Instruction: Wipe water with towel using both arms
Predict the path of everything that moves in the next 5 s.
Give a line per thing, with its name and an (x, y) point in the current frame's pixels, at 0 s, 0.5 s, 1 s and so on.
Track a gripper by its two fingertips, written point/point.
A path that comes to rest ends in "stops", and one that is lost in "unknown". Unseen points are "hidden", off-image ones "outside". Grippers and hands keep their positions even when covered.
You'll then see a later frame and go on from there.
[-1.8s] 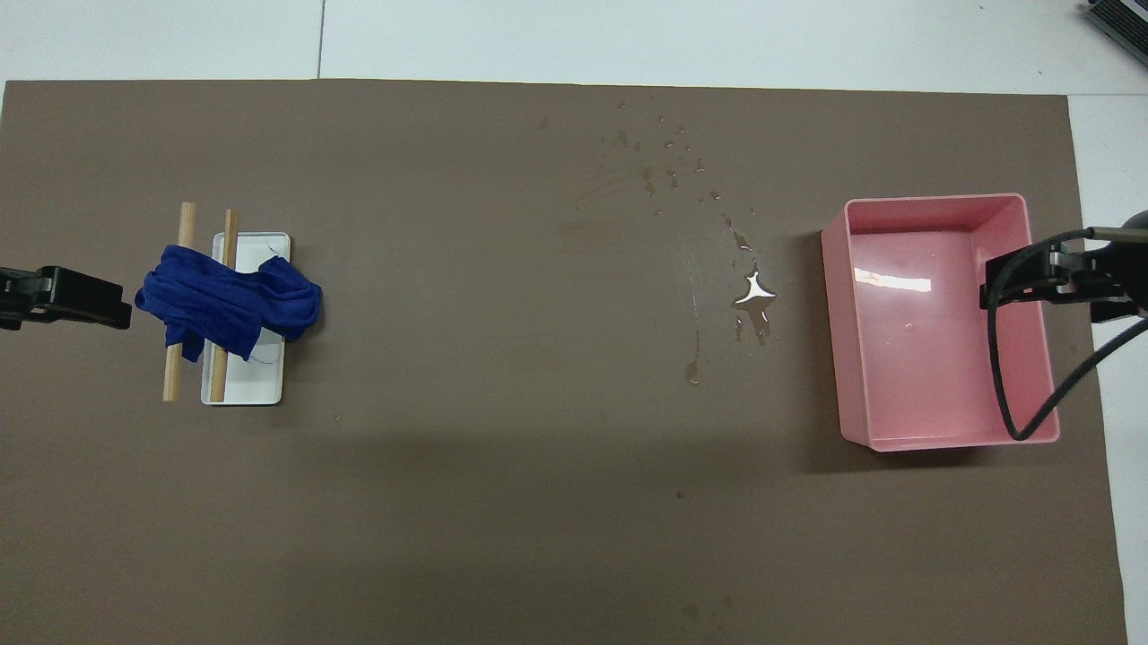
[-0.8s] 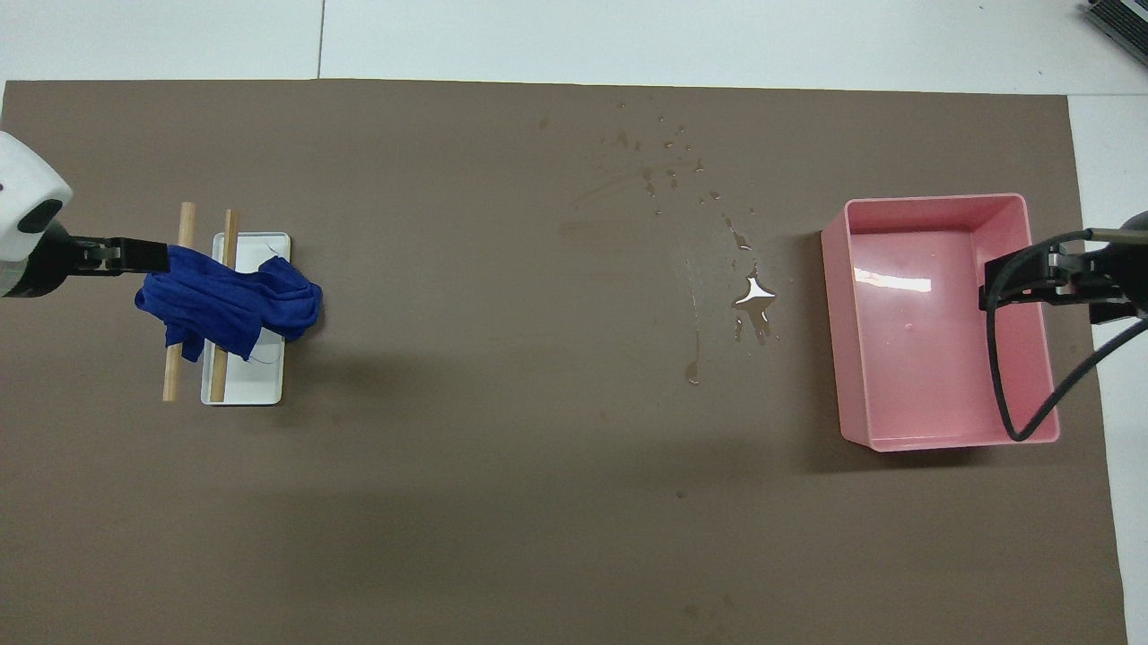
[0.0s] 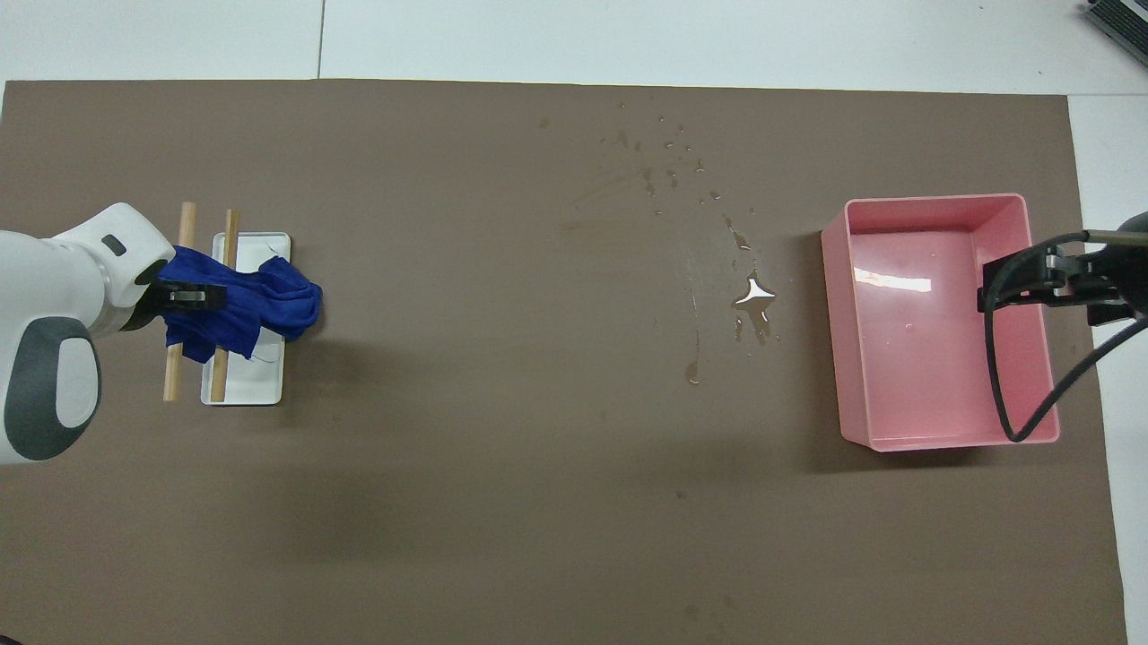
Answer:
blue towel: (230, 301) (229, 297) (229, 289) (389, 274) (539, 290) (654, 298) (660, 280) (674, 294) (664, 295) stops
robot's left gripper: (210, 295)/(151, 295) (178, 287)/(150, 287) (182, 263)/(170, 272) (349, 244)/(347, 261) (539, 270)/(541, 288) (620, 284)/(625, 303) (631, 266)/(637, 284) (648, 276)/(654, 295) (656, 282)/(661, 301) (653, 280)/(659, 299) (605, 229)/(626, 317)
robot's right gripper: (1090, 313)/(986, 301) (1092, 318)/(988, 306) (1093, 323)/(989, 310) (1090, 322)/(987, 310) (954, 317)/(864, 274) (800, 317)/(748, 229) (723, 327)/(691, 232) (705, 304)/(679, 208) (669, 319)/(645, 246) (659, 291)/(653, 273) (670, 287)/(664, 272)

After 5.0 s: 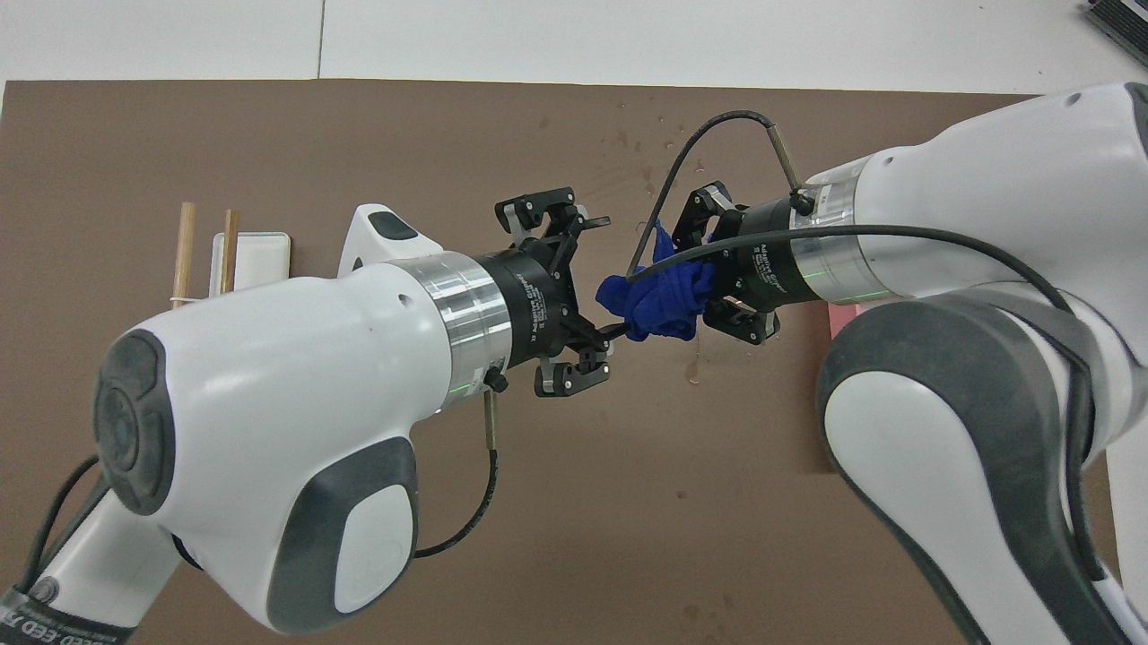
blue towel: (658, 296) (704, 259) (730, 240) (736, 244) (738, 253) (744, 301) (765, 391) (829, 445) (916, 415) (995, 382) (976, 395)
robot's left gripper: (595, 223)/(616, 316) (434, 215)/(403, 302) (285, 258)/(199, 294) (158, 290)/(56, 296) (142, 287)/(42, 292) (130, 299)/(24, 303) stops
robot's right gripper: (671, 287)/(665, 272) (725, 252)/(716, 241) (726, 217)/(717, 210) (749, 255)/(742, 248) (748, 261)/(741, 254) (752, 323)/(744, 317) (778, 445)/(769, 438) (821, 473)/(809, 466) (930, 420)/(916, 412) (1008, 374)/(994, 368) (985, 394)/(972, 388)

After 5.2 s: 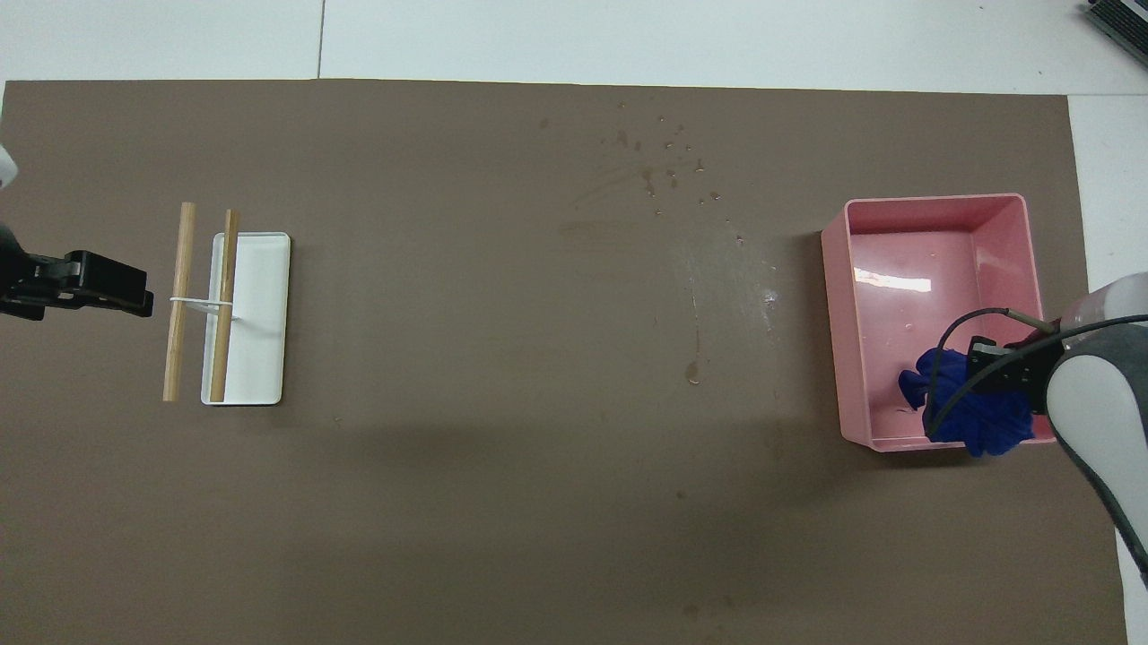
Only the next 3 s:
blue towel: (969, 400) (908, 392) stops
robot's right gripper: (982, 399)/(968, 393) (1025, 392)/(959, 363) (1079, 332)/(992, 310) (1095, 307)/(990, 295) (1089, 299)/(984, 288) (1084, 306)/(983, 294) (1085, 310)/(984, 298)

